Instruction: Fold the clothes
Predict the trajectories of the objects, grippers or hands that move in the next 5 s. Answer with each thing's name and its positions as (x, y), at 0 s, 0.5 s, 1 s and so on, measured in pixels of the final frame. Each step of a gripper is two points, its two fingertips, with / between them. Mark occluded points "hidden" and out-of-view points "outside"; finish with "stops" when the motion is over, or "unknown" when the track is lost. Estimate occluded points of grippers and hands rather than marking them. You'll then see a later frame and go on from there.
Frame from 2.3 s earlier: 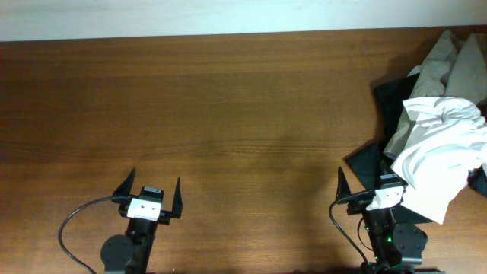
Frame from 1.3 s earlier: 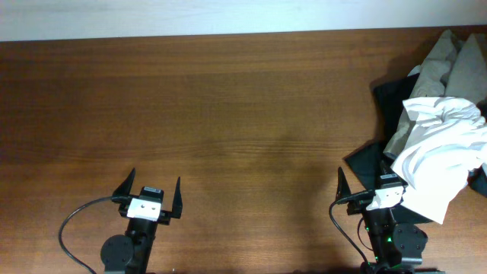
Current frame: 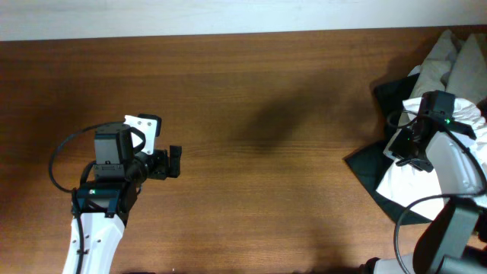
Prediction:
white T-shirt with robot print: (432, 155) (373, 137) (223, 149) (223, 149) (223, 150) (220, 151) (214, 152) (200, 150) (193, 149) (206, 143) (227, 134)
robot's left gripper: (141, 145)/(179, 150) (141, 142)/(179, 147) (150, 138)/(187, 144) (152, 141)/(188, 147) (153, 142)/(189, 148) (154, 129)/(190, 137) (183, 137)/(217, 145) (159, 102)/(159, 102) (104, 126)/(104, 126) (105, 127)/(105, 127) (95, 101)/(95, 101)
robot's right gripper: (402, 154)/(413, 160) (321, 101)/(321, 101) (295, 139)/(329, 135) (268, 171)/(289, 163) (280, 171)/(281, 170) (207, 124)/(208, 123) (320, 112)/(350, 110) (318, 125)/(336, 125) (260, 158)/(281, 152) (254, 154)/(272, 147) (276, 100)/(276, 100)

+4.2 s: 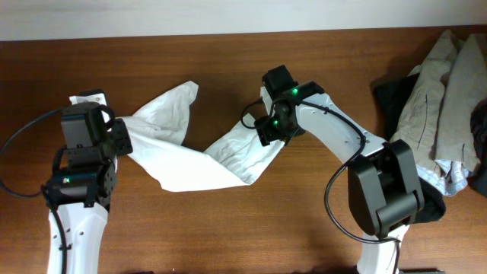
white T-shirt with robot print: (193, 148) (215, 140) (236, 131) (257, 122) (257, 122) (261, 123) (274, 128) (274, 128) (271, 127) (243, 119) (233, 116)
robot's left gripper: (105, 127)/(105, 127) (105, 127)/(105, 127) (70, 48)/(70, 48) (122, 140)/(150, 133) (211, 94)/(231, 98) (220, 106)/(220, 106) (253, 107)/(270, 115) (241, 103)/(259, 109) (250, 98)/(250, 98) (161, 59)/(161, 59) (161, 61)/(161, 61)
robot's right gripper: (260, 140)/(283, 133) (262, 151)/(263, 150) (377, 26)/(377, 26) (353, 37)/(370, 38) (314, 127)/(338, 128) (297, 133)/(298, 133) (317, 128)/(317, 128) (317, 127)/(317, 127) (317, 126)/(317, 126) (286, 138)/(307, 129) (282, 148)/(282, 148)

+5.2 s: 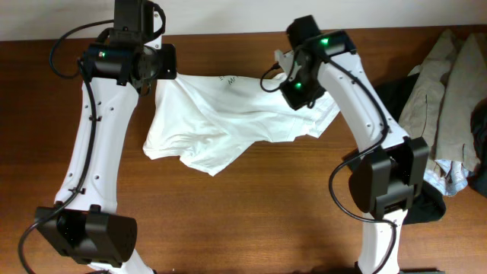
white T-shirt with robot print: (232, 116) (236, 120) (229, 117) (226, 115) (223, 113) (231, 70) (335, 125) (335, 122) (334, 121) (265, 67) (247, 40)
robot's left gripper: (161, 61)/(161, 61) (161, 61)/(161, 61) (172, 71)/(172, 71) (138, 46)/(138, 46) (138, 48)/(138, 48) (128, 1)/(128, 1) (122, 19)/(122, 19) (294, 86)/(316, 100) (316, 107)/(328, 116) (164, 2)/(164, 2) outside
robot's right gripper: (288, 106)/(298, 100) (279, 142)/(280, 142) (293, 101)/(310, 96) (256, 103)/(273, 91) (251, 90)/(257, 86) (338, 29)/(339, 28) (347, 42)/(347, 42) (406, 27)/(406, 27) (421, 26)/(421, 26) (381, 29)/(381, 29) outside

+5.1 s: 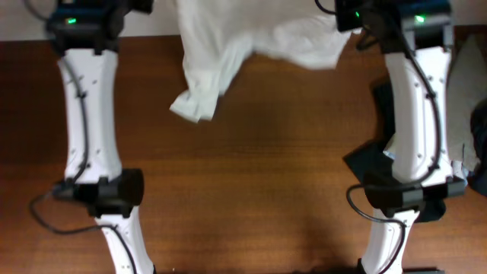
white T-shirt with robot print: (247, 38) (257, 89) (266, 105) (258, 108) (245, 114) (233, 120) (232, 117) (242, 104) (243, 129) (243, 119) (240, 119)
robot's left gripper: outside (182, 160)/(182, 160) (187, 165)/(187, 165) (192, 172)/(215, 172) (195, 170)/(196, 170) (81, 75)/(81, 75) outside (166, 131)/(166, 131) (134, 179)/(134, 179) (128, 129)/(146, 120) (133, 154)/(145, 147)
robot's right gripper: (353, 2)/(353, 2) (351, 156)/(358, 155) (322, 182)/(339, 184) (398, 171)/(398, 171) (396, 171)/(397, 171) (402, 92)/(402, 92) (352, 0)/(352, 0) (355, 135)/(355, 135) (370, 170)/(371, 170) (354, 122)/(370, 126) (341, 140)/(354, 143)

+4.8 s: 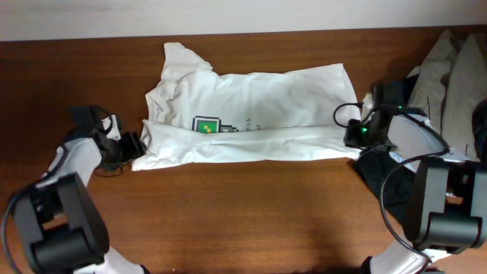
white T-shirt with robot print: (243, 116) (236, 124) (236, 126) (236, 126) (236, 126) (236, 126) (236, 127) (237, 128) (238, 130) (239, 141) (240, 150)
robot's left gripper: (124, 158)/(144, 148) (128, 171)/(128, 171) (135, 156)/(156, 149) (185, 168)/(189, 170) (180, 150)/(183, 151) (147, 60)/(177, 60) (179, 75)/(179, 75) (176, 72)/(176, 72) (169, 84)/(169, 84) (163, 113)/(163, 113) (163, 160)/(163, 160)
robot's right gripper: (346, 141)/(359, 144) (349, 150)/(349, 150) (334, 136)/(336, 136) (334, 125)/(343, 126) (334, 126)/(343, 127) (329, 105)/(363, 111) (330, 91)/(360, 95) (321, 69)/(344, 69) (338, 82)/(338, 82) (356, 102)/(356, 102) (357, 119)/(358, 119)

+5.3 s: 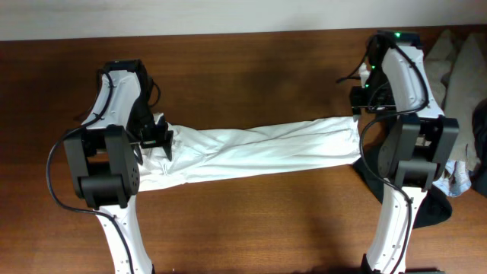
white T-shirt with robot print: (240, 152) (240, 152) (232, 150) (220, 146) (218, 145) (217, 144) (216, 143) (218, 141) (209, 141) (198, 141) (193, 142)
robot's left gripper: (146, 165)/(172, 161) (161, 158)/(170, 157) (134, 149)/(168, 142) (118, 124)/(122, 122) (127, 174)/(155, 158) (107, 178)/(138, 166) (95, 163)/(128, 147) (96, 165)/(129, 149) (96, 166)/(129, 150) (97, 166)/(130, 150) (118, 141)/(150, 132)
robot's right gripper: (355, 121)/(375, 120) (346, 131)/(360, 131) (348, 138)/(351, 138) (345, 137)/(345, 137) (338, 143)/(345, 143) (338, 139)/(339, 139) (325, 147)/(342, 148) (327, 145)/(327, 145) (252, 135)/(253, 135) (231, 132)/(246, 123) (294, 115)/(313, 111)

